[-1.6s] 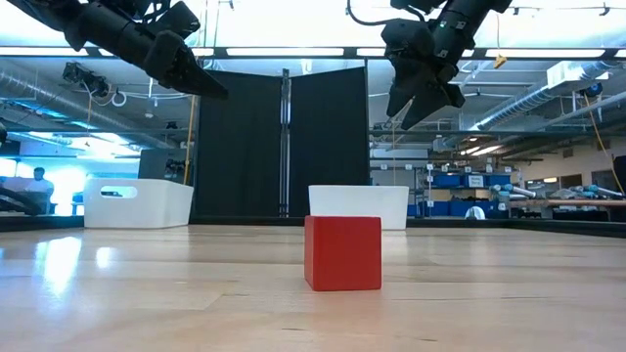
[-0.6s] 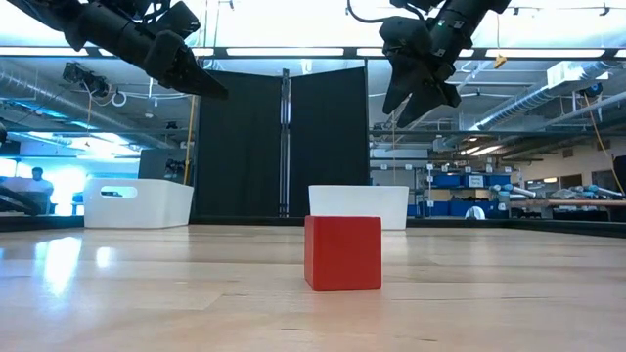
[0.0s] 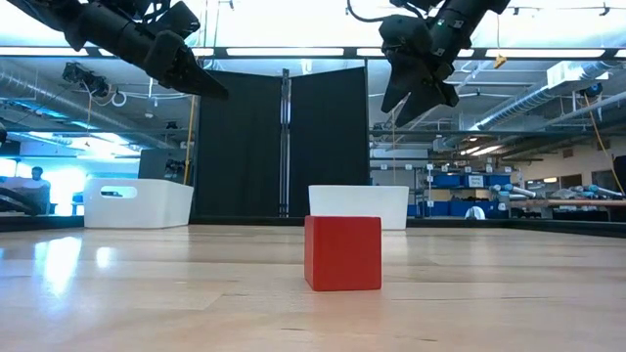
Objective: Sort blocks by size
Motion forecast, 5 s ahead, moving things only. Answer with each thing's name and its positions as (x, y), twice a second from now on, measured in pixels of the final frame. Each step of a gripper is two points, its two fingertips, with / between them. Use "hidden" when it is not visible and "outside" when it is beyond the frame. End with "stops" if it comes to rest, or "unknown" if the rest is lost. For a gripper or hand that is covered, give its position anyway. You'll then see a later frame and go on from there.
robot's left gripper: (229, 96)/(228, 93) (229, 96)/(228, 93) (229, 96)/(228, 93) (229, 96)/(228, 93) (229, 96)/(228, 93) (234, 85)/(234, 82) (232, 90)/(236, 75) (239, 41)/(240, 22) (281, 33)/(277, 8) (335, 137)/(342, 116) (329, 200)/(340, 197)
robot's right gripper: (385, 112)/(397, 125) (385, 111)/(397, 125) (385, 111)/(399, 125) (390, 104)/(408, 121) (391, 80)/(420, 104) (504, 135)/(550, 141) outside outside outside outside outside

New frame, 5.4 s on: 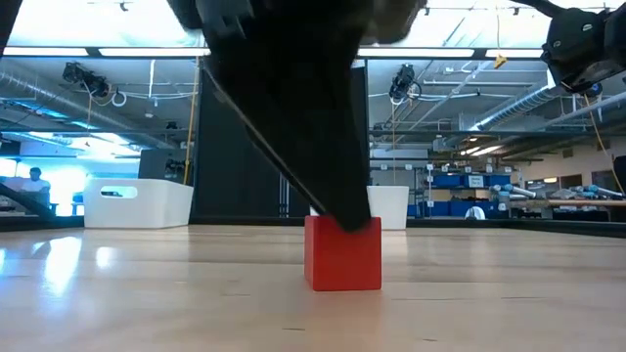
red cube: (342, 253) (343, 252) (310, 208) (235, 154) (175, 146) hidden hidden hidden hidden hidden hidden
robot's left gripper: (335, 217)/(349, 219) (333, 260)/(343, 279) (304, 222)/(301, 230) (222, 162)/(220, 164) (168, 154)/(176, 154) (148, 195)/(158, 196) (148, 203)/(159, 204) (146, 202)/(162, 205) (148, 183)/(164, 186) (175, 146)/(189, 146) (219, 124)/(231, 116)
robot's right gripper: outside outside outside (600, 191)/(623, 196) (509, 195)/(539, 199) (466, 192)/(498, 199) (458, 191)/(490, 198) (456, 191)/(488, 199) (454, 192)/(486, 199) (513, 196)/(539, 200) outside

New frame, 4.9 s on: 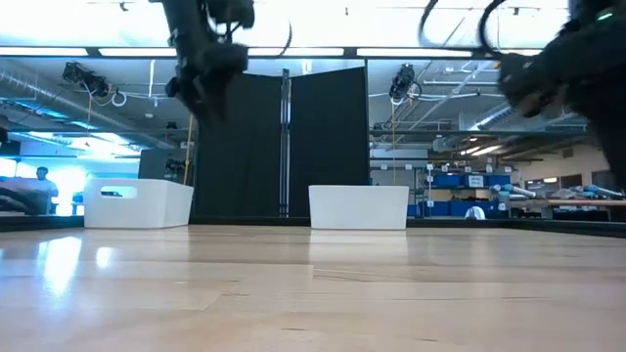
robot's left gripper: (207, 131)/(220, 126) (242, 91)/(257, 71) (275, 53)/(288, 16) (280, 74)/(289, 27) (286, 71)/(295, 24) (296, 61)/(307, 11) (303, 54)/(315, 1) outside outside outside (311, 42)/(317, 25)
robot's right gripper: outside outside outside outside outside outside outside outside outside outside (446, 77)/(454, 102)

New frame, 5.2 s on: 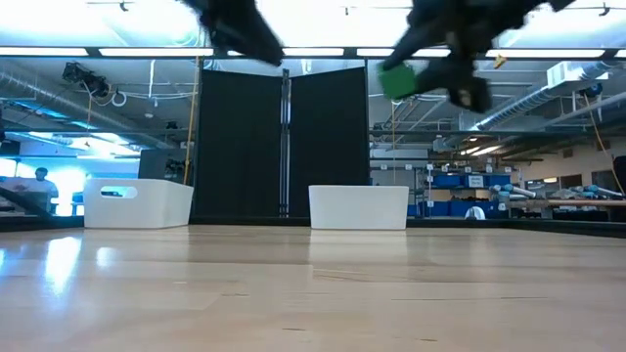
green cube: (397, 80) (289, 57) (277, 50) (277, 47) (278, 43) (270, 58) (229, 108) (190, 159) hidden hidden hidden
robot's left gripper: (283, 61)/(286, 52) (271, 59)/(272, 61) (277, 56)/(278, 60) (283, 49)/(283, 52) (285, 46)/(285, 48) (279, 57)/(279, 60) (229, 115)/(233, 118) (177, 157)/(185, 158) (158, 202)/(167, 203) (154, 202)/(164, 203) (152, 191)/(165, 194)
robot's right gripper: (390, 73)/(400, 97) (283, 46)/(290, 65) (269, 39)/(274, 60) (270, 35)/(275, 56) (268, 30)/(274, 57) (273, 39)/(284, 78) (285, 51)/(301, 100) (280, 36)/(296, 91) (273, 26)/(292, 85) (273, 36)/(296, 91) (275, 44)/(300, 97)

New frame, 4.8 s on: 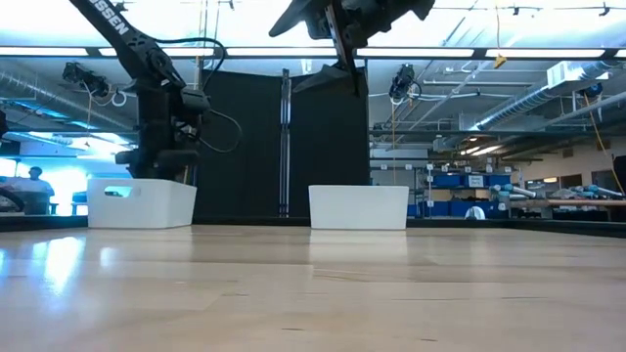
robot's left gripper: (152, 201)/(165, 203) (170, 150)/(183, 150) (196, 107)/(203, 99) (198, 97)/(207, 85) (212, 96)/(225, 81) (241, 123)/(255, 106) (252, 111)/(268, 88) (254, 109)/(270, 86) (267, 98)/(282, 72) (270, 95)/(286, 68) (271, 95)/(286, 68)
robot's right gripper: (273, 34)/(296, 91) (310, 93)/(342, 127) (409, 131)/(433, 143) outside outside outside outside outside outside outside outside

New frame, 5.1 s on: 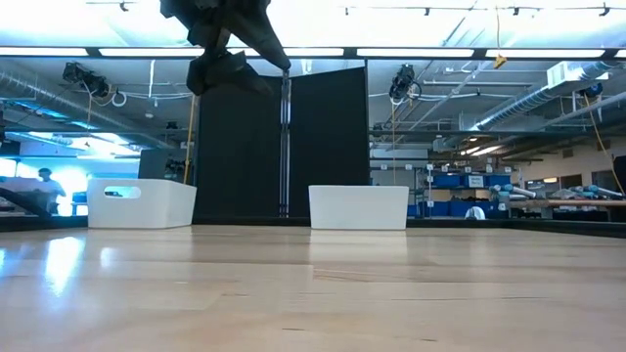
orange studded brick: hidden hidden (559, 188) (397, 123) (352, 147) hidden hidden hidden hidden hidden hidden
robot's left gripper: (271, 95)/(286, 69) (269, 100)/(281, 80) (272, 103)/(280, 97) (232, 117)/(234, 114) (213, 118)/(213, 113) (207, 125)/(205, 121) (206, 126)/(204, 122) (215, 113)/(215, 107) (216, 99)/(216, 89) (218, 99)/(218, 88) (217, 88)/(217, 88)
robot's right gripper: outside outside (564, 230)/(582, 214) (368, 129)/(398, 133) (329, 140)/(357, 144) (334, 193)/(365, 192) (333, 188)/(364, 190) (348, 145)/(375, 146) (357, 118)/(375, 113) (367, 135)/(382, 132) (352, 120)/(353, 121)

